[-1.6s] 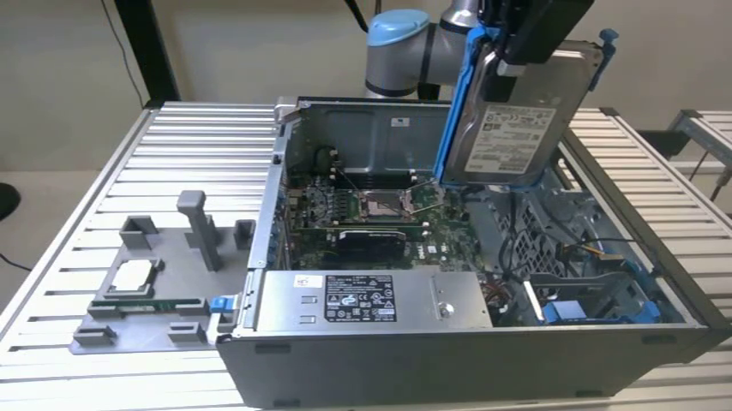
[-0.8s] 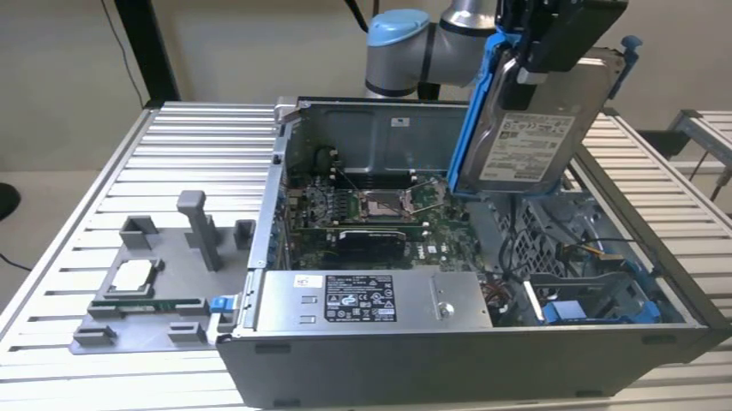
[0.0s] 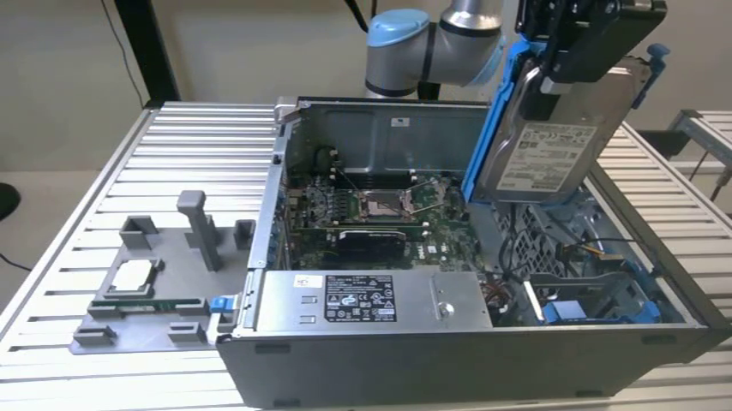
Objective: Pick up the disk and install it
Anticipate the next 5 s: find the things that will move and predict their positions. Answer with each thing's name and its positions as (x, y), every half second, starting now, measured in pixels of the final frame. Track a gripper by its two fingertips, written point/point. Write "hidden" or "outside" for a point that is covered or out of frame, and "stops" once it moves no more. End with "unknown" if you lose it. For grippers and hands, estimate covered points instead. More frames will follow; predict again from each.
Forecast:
hard disk in blue caddy: (556, 128) (567, 132) (580, 137) (594, 143) (609, 149) (623, 155) (640, 162) (646, 164) (651, 167) (655, 171) (659, 176)
gripper: (526, 106)/(526, 106) (538, 111)/(538, 111) (551, 116)/(551, 116) (564, 122)/(564, 122) (579, 127)/(579, 127) (593, 133)/(593, 133) (606, 137)/(606, 137) (615, 140)/(615, 140) (616, 141)/(616, 141) (619, 144)/(619, 144) (628, 150)/(628, 150)

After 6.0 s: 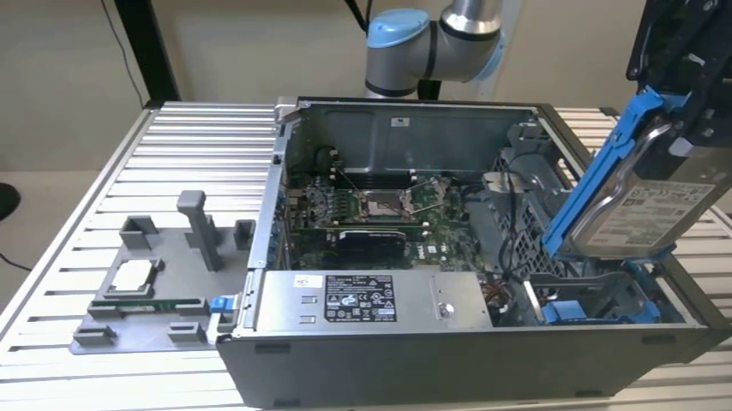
hard disk in blue caddy: (667, 184) (668, 189) (668, 194) (669, 199) (666, 204) (663, 209) (661, 213) (658, 217) (652, 223) (647, 227) (643, 231)
gripper: (636, 161)/(636, 161) (637, 165)/(637, 165) (641, 170)/(641, 170) (640, 174)/(640, 174) (637, 179)/(637, 179) (635, 184)/(635, 184) (634, 188)/(634, 188) (631, 193)/(631, 193) (626, 200)/(626, 200) (621, 206)/(621, 206) (618, 207)/(618, 207)

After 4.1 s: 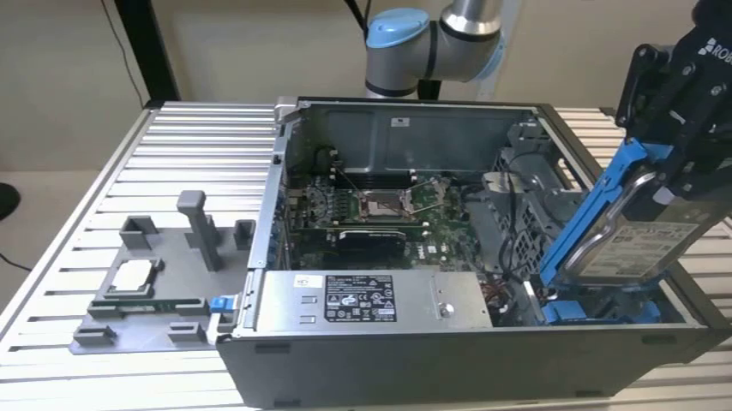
hard disk in blue caddy: (651, 224) (646, 228) (643, 231) (643, 231) (642, 233) (640, 236) (637, 239) (633, 242) (630, 245) (626, 249) (624, 250)
gripper: (625, 201)/(625, 201) (620, 207)/(620, 207) (617, 207)/(617, 207) (619, 207)/(619, 207) (620, 209)/(620, 209) (617, 211)/(617, 211) (615, 215)/(615, 215) (611, 220)/(611, 220) (607, 225)/(607, 225) (604, 230)/(604, 230) (603, 231)/(603, 231)

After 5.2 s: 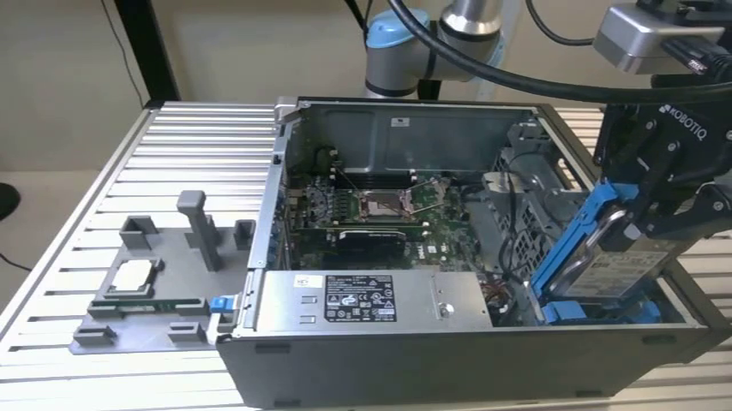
hard disk in blue caddy: (624, 250) (606, 271) (575, 307) stops
gripper: (603, 231)/(603, 231) (588, 187)/(639, 262) stops

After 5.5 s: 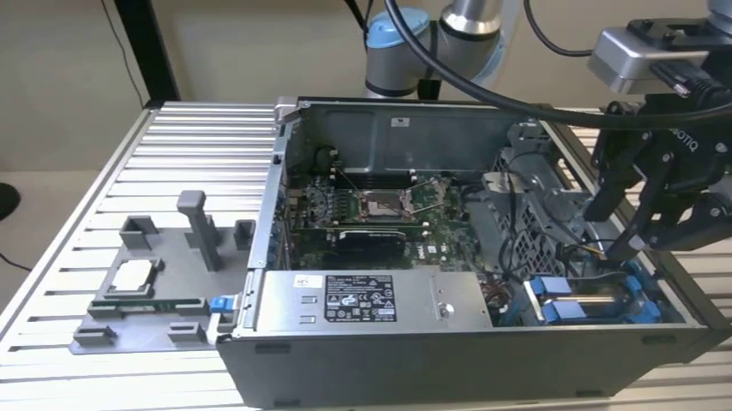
gripper: (590, 193)/(638, 265) (592, 195)/(640, 268) (596, 192)/(642, 264) (598, 195)/(644, 267) (598, 199)/(643, 271) (594, 205)/(638, 276) (592, 209)/(634, 280) (591, 214)/(633, 284) stops

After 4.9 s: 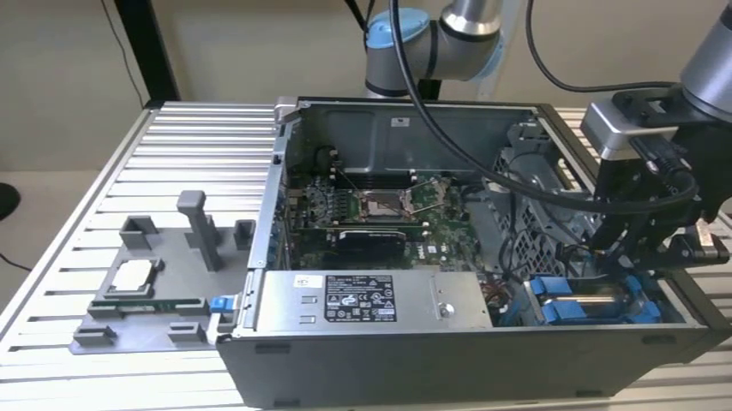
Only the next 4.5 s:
gripper: (591, 216)/(633, 286) (596, 230)/(621, 274) (605, 255)/(605, 255) (605, 255)/(605, 255) (605, 256)/(605, 256) (604, 256)/(604, 256) (598, 258)/(598, 258) stops

